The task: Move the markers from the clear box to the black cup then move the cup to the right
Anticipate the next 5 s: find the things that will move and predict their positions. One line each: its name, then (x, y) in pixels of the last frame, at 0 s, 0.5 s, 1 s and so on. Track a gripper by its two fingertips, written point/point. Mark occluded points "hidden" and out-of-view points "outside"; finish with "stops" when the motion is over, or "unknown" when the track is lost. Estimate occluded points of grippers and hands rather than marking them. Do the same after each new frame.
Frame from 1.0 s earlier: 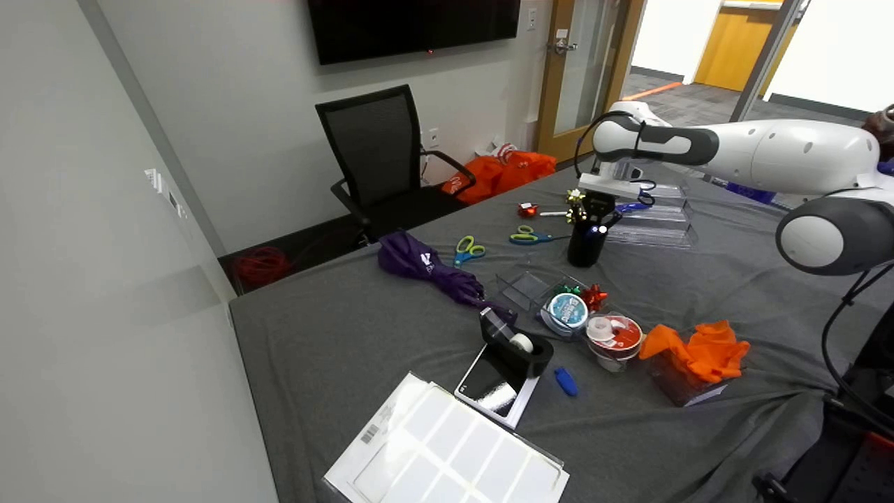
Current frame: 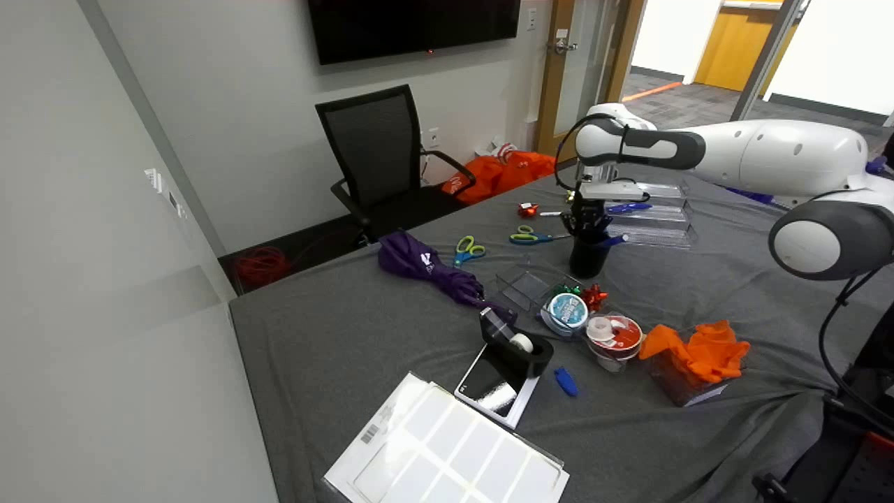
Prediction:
black cup: (590, 256) (594, 261) (595, 260) (597, 256) (601, 251) (609, 246) (625, 240) (639, 237) (650, 236) stops
blue-capped marker: (605, 245) (611, 249) (612, 249) (615, 246) (621, 242) (631, 234) (649, 229) (666, 225) (677, 224) stops
gripper: (584, 250)/(578, 250) (587, 258)/(582, 259) (586, 254)/(581, 256) (583, 251)/(578, 253) (589, 247)/(584, 249) (595, 241)/(590, 243) (608, 237)/(604, 239) (622, 235)/(618, 237) (633, 233)/(630, 235) (642, 227)/(634, 232) (647, 211)/(629, 220)

